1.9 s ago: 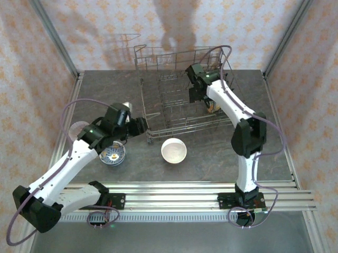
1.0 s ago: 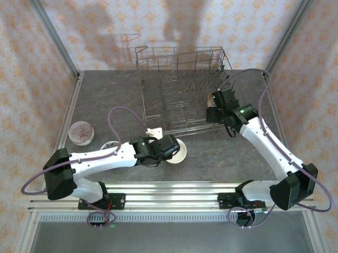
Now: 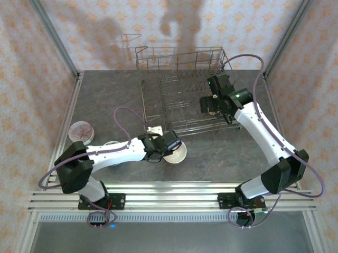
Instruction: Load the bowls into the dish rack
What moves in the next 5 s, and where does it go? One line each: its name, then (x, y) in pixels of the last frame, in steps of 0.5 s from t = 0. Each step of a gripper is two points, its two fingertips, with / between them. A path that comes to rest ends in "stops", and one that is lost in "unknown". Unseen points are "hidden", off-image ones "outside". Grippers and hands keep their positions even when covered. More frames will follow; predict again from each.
orange bowl with white inside: (174, 151) (176, 151) (178, 151) (179, 150) (180, 152) (181, 151) (179, 142) (177, 130) (174, 120) (173, 116) (175, 114)
robot's left gripper: (160, 149)/(165, 148) (163, 147)/(167, 147) (165, 148)/(170, 147) (167, 148)/(168, 148) (168, 150)/(168, 150) (168, 149)/(168, 149) (165, 143)/(165, 143) (165, 130)/(165, 130) (160, 116)/(160, 116) (160, 113)/(160, 113) (162, 111)/(162, 111)
robot's right gripper: (207, 105)/(227, 103) (206, 105)/(227, 102) (206, 106)/(227, 102) (207, 106)/(227, 103) (208, 105)/(228, 102) (209, 107)/(230, 103) (210, 109)/(226, 106) (198, 113)/(211, 110) (189, 118)/(198, 115) (187, 115)/(197, 112) (185, 114)/(192, 112)

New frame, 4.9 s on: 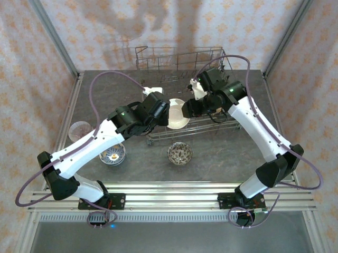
orange bowl with white inside: (175, 114) (177, 112) (177, 107) (186, 98) (202, 87) (211, 82) (212, 81) (214, 81) (216, 82) (218, 84) (217, 89)
wire dish rack: (189, 95) (189, 95) (189, 95) (189, 95) (189, 95) (189, 95) (192, 94) (194, 93) stops
yellow floral bowl: (217, 104) (217, 104) (217, 104) (217, 104) (217, 104) (217, 104) (219, 103) (220, 101) (222, 100) stops
brown dotted bowl: hidden hidden (223, 103) (223, 103) (223, 103) (223, 103) hidden hidden hidden (231, 98) (231, 98)
robot's left gripper: (162, 111)/(162, 111) (164, 110)/(164, 110) (162, 107)/(163, 106) (145, 99)/(156, 96) (125, 121)/(131, 118) (132, 137)/(137, 135) (141, 138)/(146, 136) (146, 135)/(151, 134) (143, 126)/(149, 125) (141, 123)/(146, 121) (139, 123)/(145, 122)
robot's right gripper: (185, 114)/(193, 112) (188, 112)/(191, 112) (189, 107)/(189, 107) (187, 94)/(187, 94) (216, 81)/(216, 81) (223, 81)/(223, 81) (222, 78)/(222, 78) (225, 77)/(225, 77) (228, 82)/(228, 82) (223, 83)/(223, 83) (222, 88)/(222, 88)

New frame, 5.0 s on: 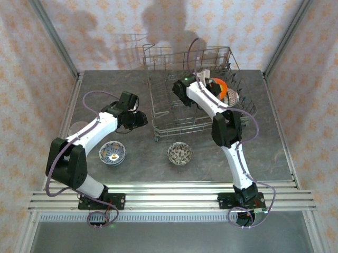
orange bowl with white inside: (217, 89) (215, 90) (214, 93) (213, 100) (214, 102) hidden (215, 104) hidden hidden hidden hidden
pink bowl with leaf-patterned inside: (180, 153) (180, 153) (180, 153) (180, 153) (180, 153) (180, 153) (180, 153) (180, 153) (180, 154) (181, 157) (171, 151)
robot's left gripper: (139, 123)/(145, 122) (138, 123)/(144, 121) (138, 126)/(144, 124) (137, 128)/(143, 125) (137, 127)/(143, 125) (137, 129)/(144, 127) (145, 148)/(153, 146) (160, 157)/(169, 157) (167, 157)/(173, 156) (170, 155)/(170, 155) (159, 150)/(159, 150)
robot's right gripper: (222, 88)/(222, 88) (219, 89)/(219, 89) (216, 91)/(217, 91) (211, 99)/(215, 96) (209, 99)/(219, 92) (209, 103)/(224, 94) (209, 104)/(230, 99) (210, 113)/(231, 110) stops

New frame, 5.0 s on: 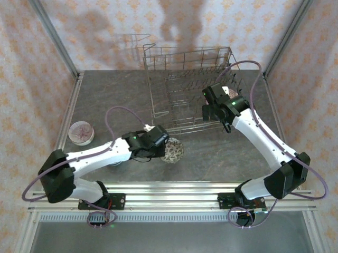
pink bowl with leaf-patterned inside: (171, 151) (154, 150) (165, 126) (182, 107) (190, 100) (192, 99) (193, 98) (200, 94) (212, 88) (212, 85) (212, 85)
robot's left gripper: (160, 150)/(160, 150) (143, 150)/(143, 150) (152, 126)/(153, 126) (172, 105)/(172, 105) (179, 98)/(179, 98) (180, 97)/(180, 97) (177, 96)/(182, 96) (162, 90)/(172, 89) (130, 110)/(139, 107) (137, 121)/(145, 118) (144, 125)/(151, 122)
robot's right gripper: (210, 113)/(232, 111) (207, 112)/(228, 110) (203, 99)/(221, 96) (201, 94)/(215, 92) (200, 99)/(210, 98) (204, 98)/(207, 98) (205, 99)/(205, 99) (213, 95)/(213, 95) (225, 88)/(225, 88) (217, 87)/(217, 87) (218, 84)/(218, 84)

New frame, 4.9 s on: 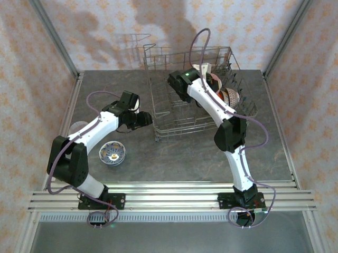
pink bowl with leaf-patterned inside: (212, 84) (212, 88) (212, 92) (213, 93) (214, 92) (212, 93) (213, 94) (214, 96) (215, 97) hidden hidden
robot's left gripper: (143, 125)/(151, 122) (149, 128)/(156, 125) (150, 134)/(157, 131) (153, 135)/(159, 132) (154, 135)/(160, 133) (155, 135)/(160, 133) (155, 135)/(160, 133) (153, 135)/(160, 133) (150, 130)/(157, 128) (132, 127)/(141, 125) (105, 148)/(113, 143)
robot's right gripper: (218, 84)/(218, 84) (217, 87)/(217, 87) (218, 90)/(218, 90) (219, 90)/(219, 90) (220, 90)/(220, 90) (216, 91)/(216, 91) (213, 102)/(215, 101) (210, 99)/(218, 94) (210, 96)/(222, 89) (207, 100)/(224, 94) (207, 114)/(226, 110)

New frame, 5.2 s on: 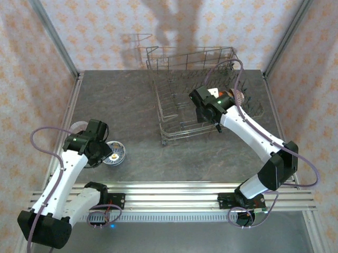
blue and yellow patterned bowl: (112, 153) (112, 153) (112, 153) (116, 150) (120, 147) stops
white bowl with blue trim: (113, 155) (113, 155) (113, 155) (117, 151) (120, 148) stops
robot's left gripper: (98, 160)/(107, 154) (97, 166)/(104, 160) (103, 162)/(109, 157) (107, 159)/(109, 157) (109, 151)/(110, 151) (109, 151)/(109, 151) (107, 152)/(109, 150) (105, 156)/(111, 152) (107, 155)/(112, 152) (110, 153)/(110, 153) (110, 149)/(110, 149)
robot's right gripper: (206, 115)/(225, 112) (203, 115)/(222, 112) (201, 116)/(220, 112) (199, 113)/(218, 109) (198, 111)/(216, 107) (197, 110)/(215, 107) stops

